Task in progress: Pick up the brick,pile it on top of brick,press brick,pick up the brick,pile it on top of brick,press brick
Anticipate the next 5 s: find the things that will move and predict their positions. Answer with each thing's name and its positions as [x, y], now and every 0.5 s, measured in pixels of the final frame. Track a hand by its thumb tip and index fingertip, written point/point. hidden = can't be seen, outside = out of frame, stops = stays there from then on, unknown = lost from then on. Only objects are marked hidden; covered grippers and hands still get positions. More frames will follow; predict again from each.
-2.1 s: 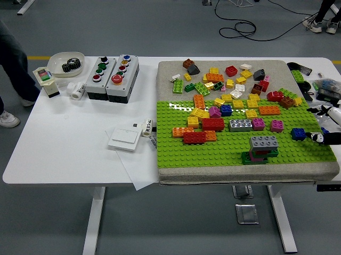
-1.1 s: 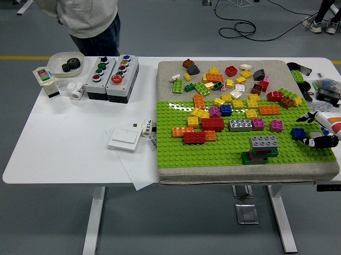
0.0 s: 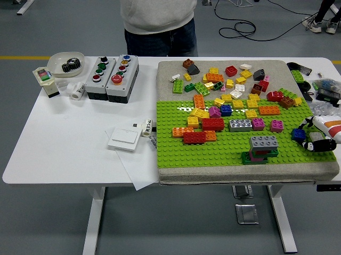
blue square brick: [298, 135] [297, 132] [302, 120] [297, 114] [282, 126] [276, 135] [274, 138] [274, 138] stops
five-fingered robot hand: [298, 141]/[299, 128] [296, 139]/[299, 126] [300, 127]/[305, 113] [296, 122]/[299, 106] [282, 135]/[283, 118] [277, 143]/[276, 126] [275, 146]/[274, 129] [275, 146]/[273, 130] [274, 147]/[272, 130] [274, 146]/[273, 130] [274, 146]/[269, 130]

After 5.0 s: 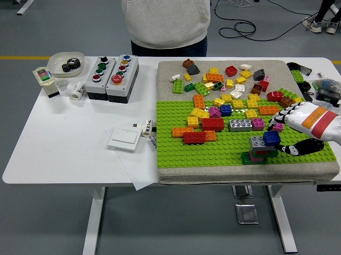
five-fingered robot hand: [274, 146]/[269, 130] [276, 147]/[265, 125] [277, 143]/[267, 106] [272, 151]/[265, 127] [269, 157]/[264, 139] [269, 160]/[266, 143] [271, 161]/[269, 142] [272, 162]/[271, 144] [273, 162]/[270, 148] stops

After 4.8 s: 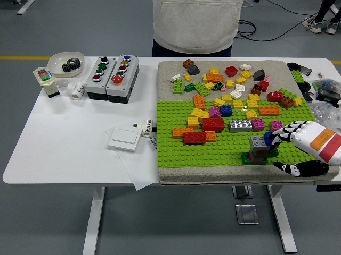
five-fingered robot hand: [273, 164]/[271, 149] [273, 164]/[271, 149] [273, 158]/[272, 139] [270, 135]/[269, 117] [272, 107]/[270, 87] [277, 99]/[275, 78] [278, 118]/[275, 97] [278, 129]/[277, 111] [279, 131]/[277, 117] [279, 132]/[277, 119] [277, 131]/[277, 120]

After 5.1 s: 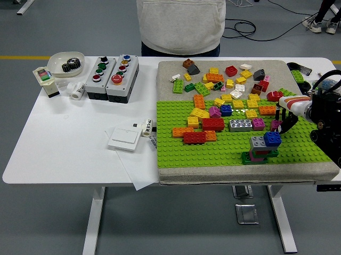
magenta square brick: [277, 126] [277, 126] [276, 124] [277, 118] [277, 104] [269, 109] [260, 121] [256, 128] [255, 128] [254, 127] [254, 134]
five-fingered robot hand: [277, 131]/[277, 120] [277, 130]/[279, 120] [275, 129]/[280, 119] [274, 123]/[281, 113] [273, 109]/[281, 98] [266, 116]/[273, 103] [258, 130]/[263, 115] [254, 137]/[258, 121] [253, 137]/[258, 121] [253, 136]/[257, 120] [253, 142]/[256, 126]

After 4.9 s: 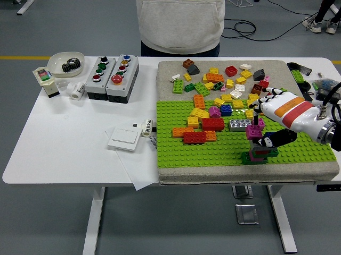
magenta square brick: [254, 133] [255, 137] [259, 139] stops
five-fingered robot hand: [253, 141]/[256, 125] [255, 145]/[256, 129] [259, 147]/[260, 130] [261, 147]/[263, 130] [261, 147]/[263, 130] [262, 146]/[264, 130] [263, 146]/[265, 130] [264, 147]/[263, 129] [264, 148]/[255, 121] [263, 148]/[252, 112] [258, 135]/[251, 90]

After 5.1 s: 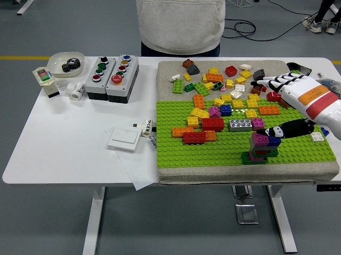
five-fingered robot hand: [256, 131]/[251, 83] [255, 137]/[253, 121] [255, 149]/[256, 135] [255, 153]/[255, 141] [253, 157]/[253, 146] [255, 156]/[255, 145] [256, 157]/[257, 145] [257, 158]/[257, 146] [256, 159]/[256, 147] [256, 156]/[256, 143] [256, 151]/[256, 138]
human hand with bracelet: outside outside outside outside outside outside outside outside [235, 47]/[238, 51] [169, 32]/[172, 37] [96, 3]/[99, 7]

